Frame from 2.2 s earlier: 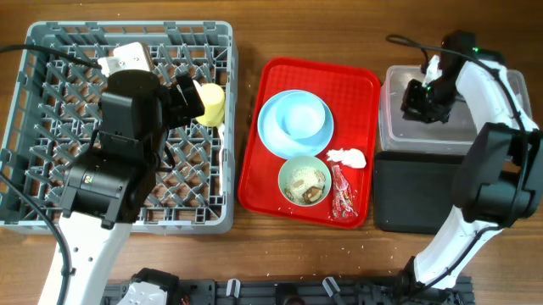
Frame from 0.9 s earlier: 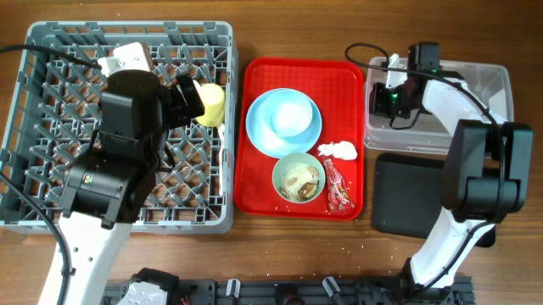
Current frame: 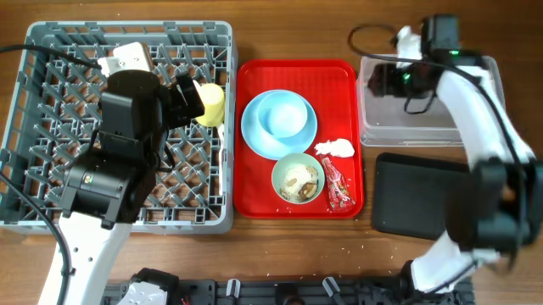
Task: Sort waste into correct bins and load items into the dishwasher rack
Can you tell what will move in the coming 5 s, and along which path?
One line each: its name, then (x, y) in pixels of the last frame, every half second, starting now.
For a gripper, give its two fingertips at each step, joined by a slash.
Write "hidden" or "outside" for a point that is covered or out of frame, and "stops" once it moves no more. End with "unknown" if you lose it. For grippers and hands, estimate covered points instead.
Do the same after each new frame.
black tray: (434, 198) (434, 198) (434, 198) (430, 199) (428, 199) (426, 198) (427, 194) (425, 184) stops
robot's right gripper: (370, 85)/(395, 86) (393, 199)/(393, 200) (386, 166)/(387, 166) (365, 153)/(369, 154) (369, 174)/(381, 178) (358, 170)/(369, 172) (367, 174)/(368, 175) (360, 161)/(365, 161) (359, 154)/(367, 153) (269, 174)/(284, 167) (268, 185)/(276, 182)

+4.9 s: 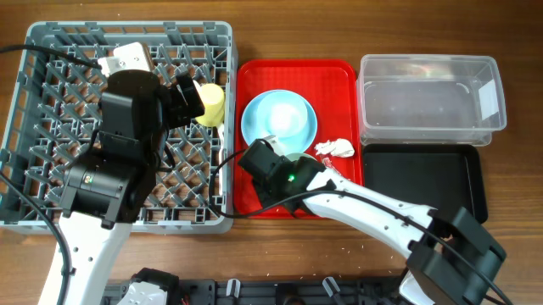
green bowl: (298, 178) (298, 178) (341, 169) (413, 161) (423, 157) (418, 138) (414, 137) (412, 141) (376, 140) (326, 157) (290, 180)
rice and food scraps: hidden hidden hidden (417, 170) (425, 180) (414, 179) stops
robot's right gripper: (265, 184)/(279, 179) (270, 191)/(277, 188) (273, 185)/(273, 185) (396, 152)/(396, 152) (422, 148)/(422, 148) (427, 135)/(427, 135) (430, 132)/(430, 132) (429, 133)/(429, 133) (419, 129)/(419, 129) (280, 182)/(280, 182) (316, 170)/(331, 168)

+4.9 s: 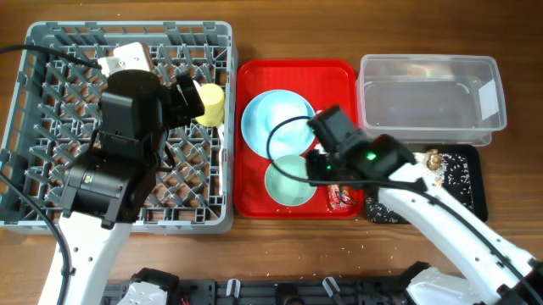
red wrapper: (338, 185) (337, 185) (367, 154) (398, 121) (405, 114) (406, 114) (406, 114) hidden hidden hidden (406, 110)
crumpled white napkin: hidden hidden (335, 148) (335, 148) hidden hidden (342, 101) (384, 84) stops
robot's left gripper: (133, 89)/(186, 75) (133, 89)/(186, 75) (133, 89)/(186, 75) (133, 89)/(186, 75) (133, 89)/(186, 75) (133, 89)/(186, 75) (133, 89)/(186, 75) (133, 89)/(186, 75) (133, 82)/(186, 69) (287, 161)/(306, 166) (313, 192)/(321, 196)
robot's right gripper: (307, 167)/(324, 165) (319, 172)/(337, 171) (334, 167)/(335, 167) (409, 76)/(434, 87) (333, 143)/(343, 142) (323, 152)/(347, 146) (351, 106)/(352, 106) (380, 84)/(426, 90) stops

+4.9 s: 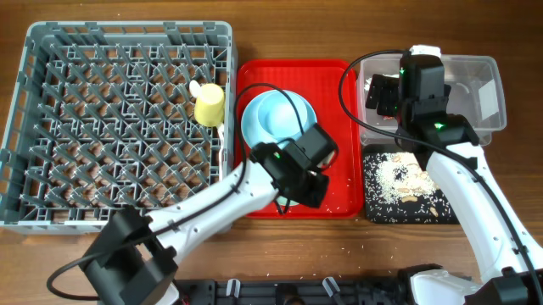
green bowl: (288, 180) (288, 180) (273, 136) (216, 147) (192, 159) (191, 162) (185, 170) (185, 170) (185, 171) (187, 170) (189, 168)
robot's left gripper: (309, 191)/(318, 194) (311, 188)/(315, 190) (298, 145)/(298, 145) (215, 138)/(215, 138) (173, 148)/(173, 136) (196, 160)/(196, 160) (166, 151)/(170, 150) (209, 171)/(223, 169) (213, 174)/(221, 172) (215, 168)/(221, 167) (221, 163)/(228, 162)

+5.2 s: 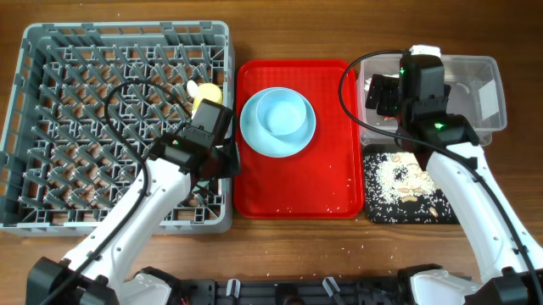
light blue plate: (277, 122) (277, 122) (277, 122) (275, 150) stops
light blue bowl: (281, 113) (281, 113) (281, 113) (279, 141) (279, 141) (258, 124) (223, 95) (188, 67) (178, 67) (174, 74) (171, 80)
robot's left gripper: (220, 164)/(229, 163) (274, 130)/(274, 130) (279, 145)/(279, 145) (262, 178)/(262, 178) (297, 137)/(332, 153) (302, 145)/(305, 147) (309, 130)/(309, 130) (176, 35)/(176, 35) (151, 64)/(140, 39) (129, 70)/(151, 44) (303, 156)/(304, 156)

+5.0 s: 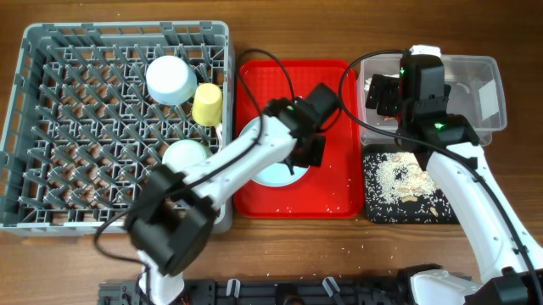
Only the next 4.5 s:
light blue plate: (275, 150) (293, 159) (294, 159) (295, 158) (255, 134) (90, 64) (110, 104) (116, 119) stops
robot's left gripper: (303, 156)/(304, 156) (328, 172)/(328, 172) (256, 129)/(266, 130) (260, 150)/(270, 152) (250, 105)/(250, 105) (75, 69)/(75, 69) (95, 90)/(95, 90) (111, 104)/(147, 114) (202, 83)/(247, 82) (204, 84)/(248, 82)

